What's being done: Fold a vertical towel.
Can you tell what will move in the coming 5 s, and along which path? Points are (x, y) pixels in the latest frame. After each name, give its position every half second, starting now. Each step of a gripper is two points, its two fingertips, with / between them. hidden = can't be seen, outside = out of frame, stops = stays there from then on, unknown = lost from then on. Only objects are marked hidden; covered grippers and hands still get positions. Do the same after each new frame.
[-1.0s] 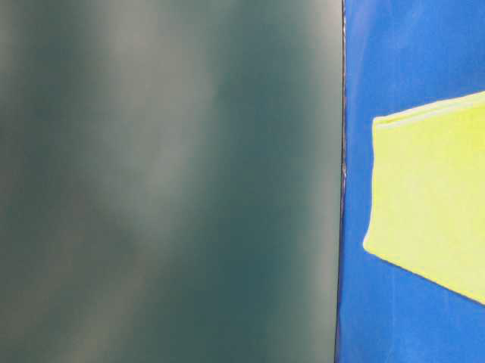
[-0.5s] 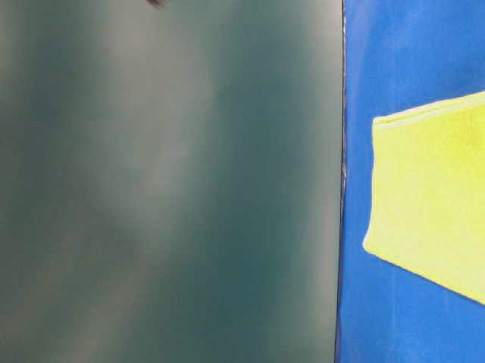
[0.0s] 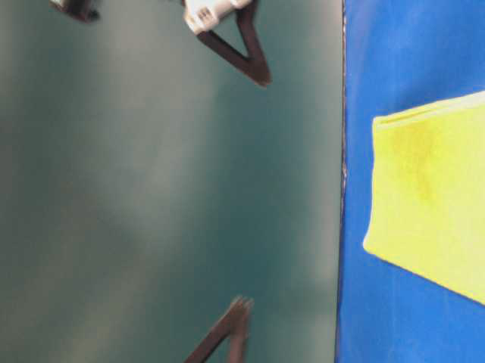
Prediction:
yellow towel: (430, 194) (430, 194) (430, 194) (430, 194) (429, 193) (418, 192) (405, 190) (399, 190) (420, 191) (441, 192) (444, 193)
left gripper: (250, 302)/(240, 298) (294, 278)/(286, 274) (338, 253)/(331, 250) (382, 229)/(377, 226) (379, 229)/(375, 226) (352, 225)/(347, 222) (326, 228)/(322, 225) (322, 241)/(316, 237) (379, 256)/(372, 251) (437, 271)/(428, 265) (455, 279)/(443, 270)
right gripper: (269, 82)/(264, 86) (308, 100)/(303, 103) (346, 117)/(342, 120) (385, 134)/(381, 138) (381, 134)/(377, 137) (350, 132)/(345, 135) (315, 135)/(311, 138) (306, 132)/(300, 137) (364, 123)/(358, 128) (423, 115)/(416, 119) (450, 113)/(441, 119)

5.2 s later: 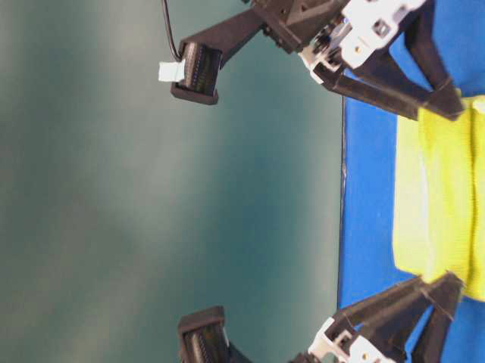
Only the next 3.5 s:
left gripper: (463, 282)/(449, 272) (345, 322)/(326, 311) outside outside outside outside outside outside
right gripper: (462, 112)/(452, 119) (359, 97)/(336, 107) (183, 47)/(171, 56) outside outside outside outside outside

